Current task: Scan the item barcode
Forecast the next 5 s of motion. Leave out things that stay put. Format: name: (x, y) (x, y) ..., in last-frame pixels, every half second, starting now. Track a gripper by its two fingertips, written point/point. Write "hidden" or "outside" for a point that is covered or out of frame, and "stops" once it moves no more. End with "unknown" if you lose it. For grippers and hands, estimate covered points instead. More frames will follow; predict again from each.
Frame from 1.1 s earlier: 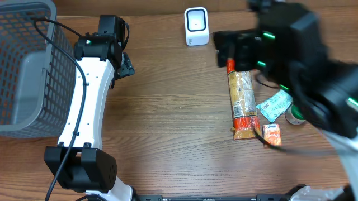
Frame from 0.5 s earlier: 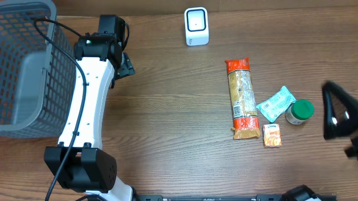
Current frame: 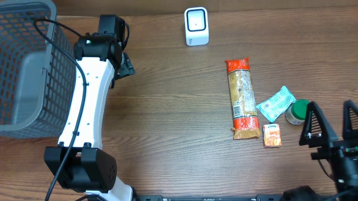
robot's left gripper: (91, 81)/(120, 72) (91, 81)/(120, 72) (91, 81)/(120, 72) (91, 81)/(120, 72) (91, 81)/(120, 72) (91, 81)/(120, 72) (91, 81)/(120, 72) (91, 81)/(120, 72) (57, 88)/(92, 68) (29, 128)/(68, 102) (54, 151)/(89, 129)
robot's right gripper: (315, 100)/(349, 99) (312, 110)/(342, 102) (293, 106)/(321, 103) (277, 110)/(301, 112) (275, 111)/(300, 113) (272, 113)/(301, 112) stops

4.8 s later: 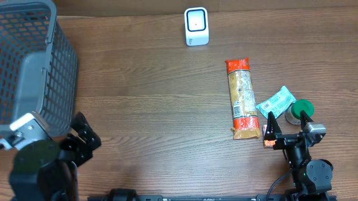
robot's left gripper: (42, 141)/(80, 117) (61, 134)/(92, 113) (56, 108)/(86, 104) (70, 115)/(98, 114) (95, 114)/(119, 108) (107, 121)/(134, 116) (109, 119)/(138, 118) stops

